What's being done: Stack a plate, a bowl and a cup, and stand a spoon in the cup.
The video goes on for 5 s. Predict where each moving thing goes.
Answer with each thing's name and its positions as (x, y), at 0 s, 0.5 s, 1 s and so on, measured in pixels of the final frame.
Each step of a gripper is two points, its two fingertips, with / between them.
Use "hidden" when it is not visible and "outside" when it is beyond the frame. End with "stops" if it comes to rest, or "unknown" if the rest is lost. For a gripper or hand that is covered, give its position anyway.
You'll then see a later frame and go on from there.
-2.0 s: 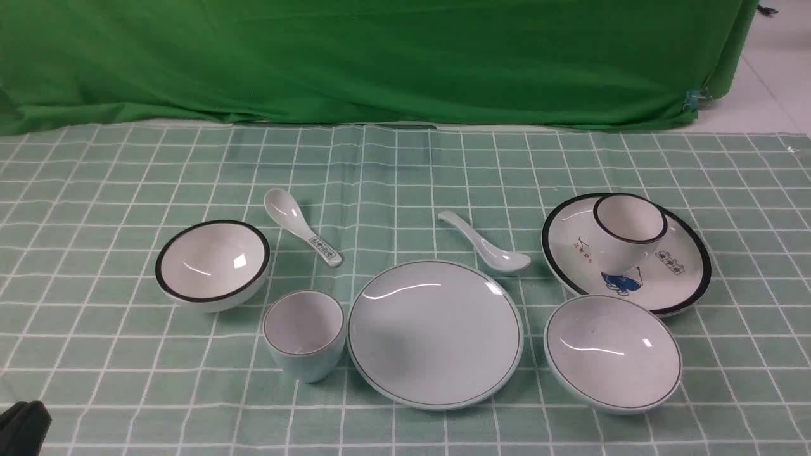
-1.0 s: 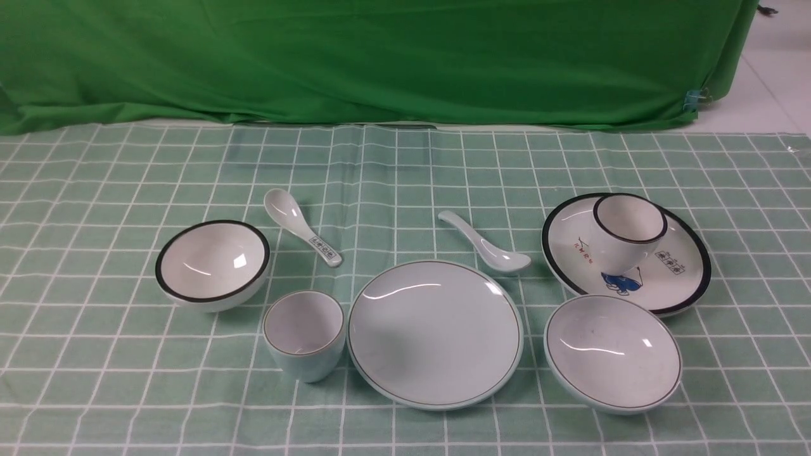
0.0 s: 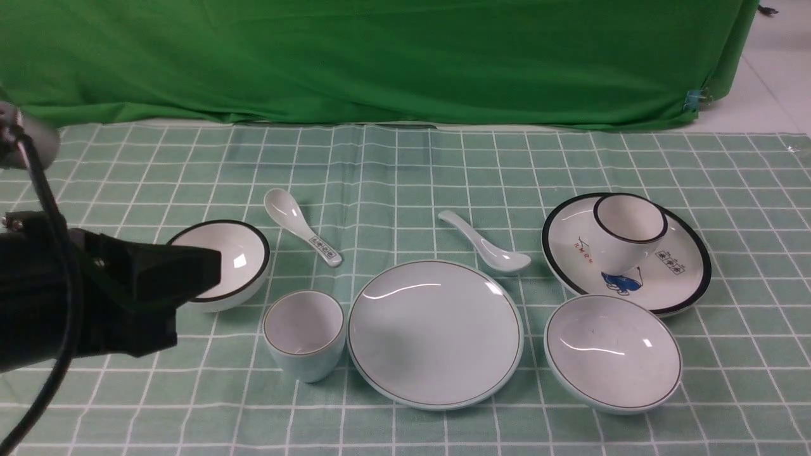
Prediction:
pale blue bowl: (613, 355) (613, 355) (613, 355) (615, 354) (618, 351) (554, 331) (474, 306) (454, 304) (449, 306) stops
robot's left gripper: (214, 266)/(216, 267) (207, 252)/(209, 253) (203, 273)/(204, 274) (184, 320)/(185, 322) (183, 324)/(185, 326) (182, 319)/(184, 321) (180, 310)/(182, 312) (180, 309)/(182, 310) (296, 373)/(297, 373) (313, 335)/(332, 359) (321, 364)/(323, 367)
robot's right gripper: outside outside (668, 390)/(690, 366) (567, 396)/(593, 363) (570, 405)/(582, 389) (465, 342)/(469, 335) (422, 342)/(427, 335) (402, 378)/(424, 344) (525, 331)/(532, 318) (692, 444)/(697, 433) outside/(735, 452)

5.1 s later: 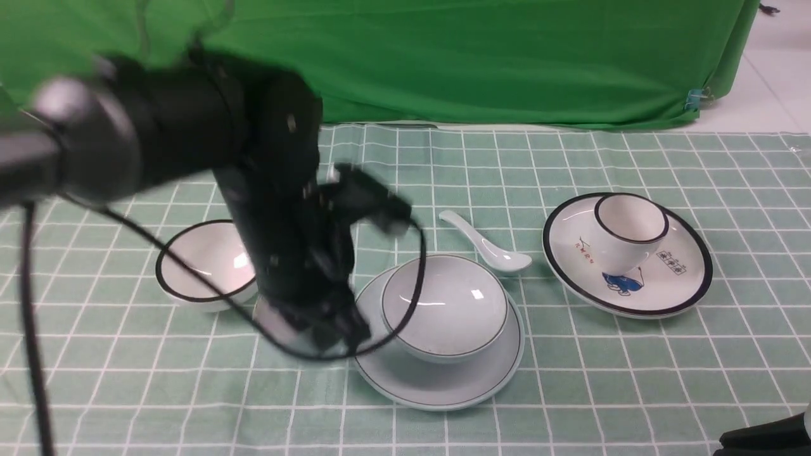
pale blue cup: (294, 323) (440, 280) (443, 288) (446, 294) stops
plain pale ceramic spoon: (485, 243) (485, 243) (485, 243) (485, 243) (485, 243) (485, 243) (485, 243) (490, 236) (499, 203) (458, 194) (417, 185)
robot's left gripper: (325, 338)/(327, 340) (460, 292)/(462, 294) (461, 312)/(462, 314) (464, 295)/(482, 322) (431, 144)/(437, 148) (258, 244)/(259, 245) (259, 248)/(260, 249) (260, 248)/(261, 249) (259, 251)/(260, 252) (258, 251)/(260, 253) (257, 267)/(258, 268)
robot's right gripper: outside/(735, 452) outside/(735, 445) outside/(737, 446) (725, 450)/(766, 398) (602, 287)/(631, 259) (476, 216)/(498, 201) (450, 231)/(471, 216) (458, 238)/(473, 227) (473, 164)/(483, 158) (474, 177)/(489, 168) (404, 179)/(421, 170)

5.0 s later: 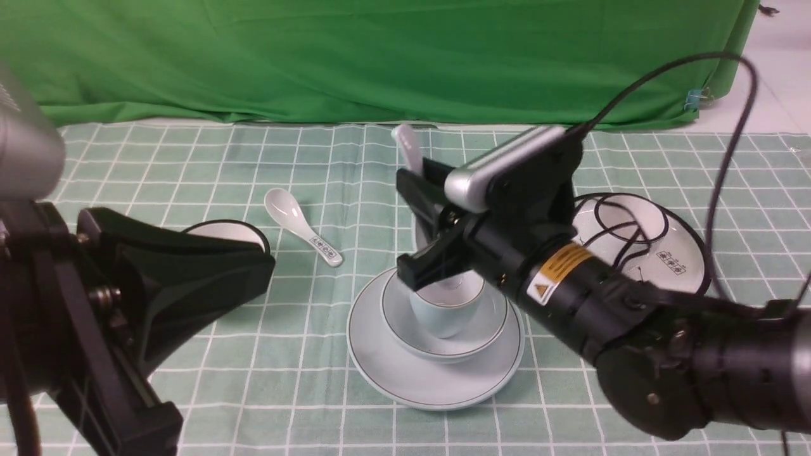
plain pale ceramic spoon: (417, 185) (428, 222) (436, 252) stops
robot's left gripper: (257, 267)/(258, 268) (256, 273)/(257, 275) (256, 273)/(257, 275) (165, 315)/(166, 316) outside outside outside outside outside (25, 355)/(28, 355) (28, 411)/(30, 411)
robot's right gripper: (404, 179)/(421, 170) (421, 206)/(435, 200) (412, 227)/(440, 214) (509, 292)/(531, 275) (608, 330)/(630, 309) outside outside outside outside stops

